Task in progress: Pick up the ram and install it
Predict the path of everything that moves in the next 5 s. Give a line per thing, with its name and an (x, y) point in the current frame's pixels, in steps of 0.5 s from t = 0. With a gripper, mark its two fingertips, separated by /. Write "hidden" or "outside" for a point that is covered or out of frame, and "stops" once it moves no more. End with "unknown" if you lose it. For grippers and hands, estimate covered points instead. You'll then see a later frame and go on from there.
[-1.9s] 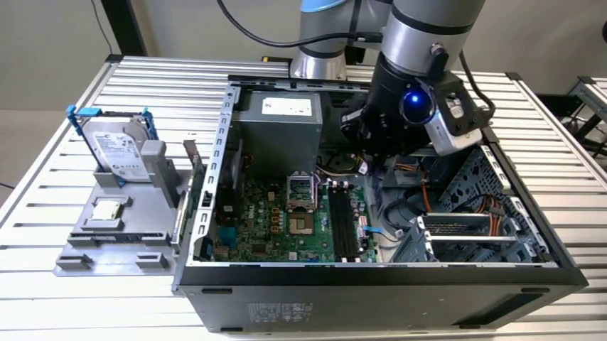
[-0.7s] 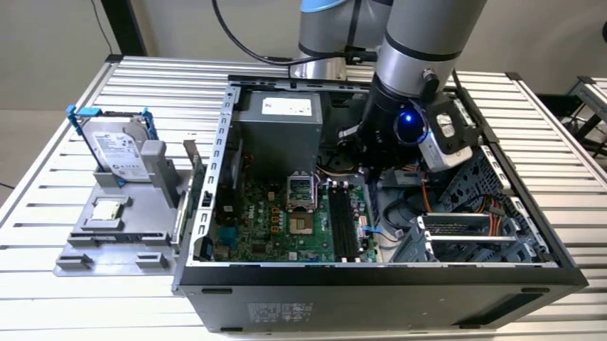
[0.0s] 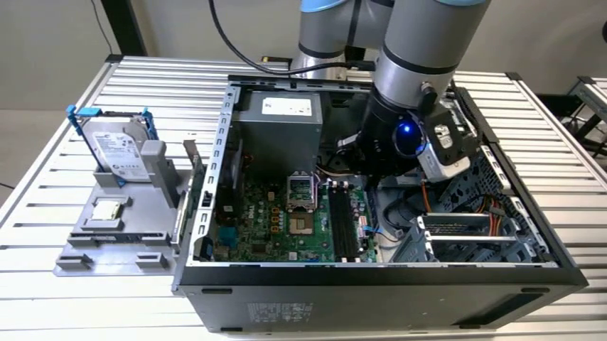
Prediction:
RAM stick: (370, 206) (367, 209) (364, 212) (362, 215) (359, 218) (357, 220) stops
gripper: (368, 187)/(368, 187) (364, 191)/(364, 191) (361, 195)/(361, 195) (359, 199)/(359, 199) (357, 202)/(357, 202) (355, 206)/(355, 206) stops

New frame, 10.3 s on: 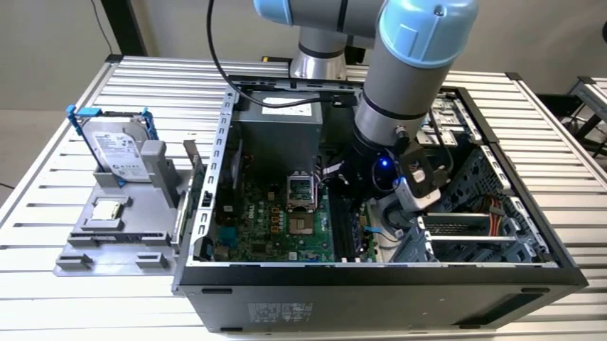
gripper: (352, 208)/(352, 208) (351, 208)/(351, 208) (351, 209)/(351, 209) (351, 210)/(351, 210) (351, 210)/(351, 210) (351, 211)/(351, 211) (351, 212)/(351, 212) (350, 212)/(350, 212) (377, 208)/(327, 207) stops

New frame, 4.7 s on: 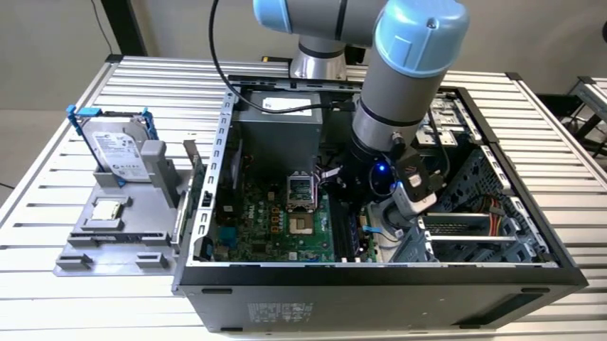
gripper: (377, 208)/(327, 206) (380, 201)/(329, 199) (384, 194)/(331, 192) (356, 197)/(356, 197) stops

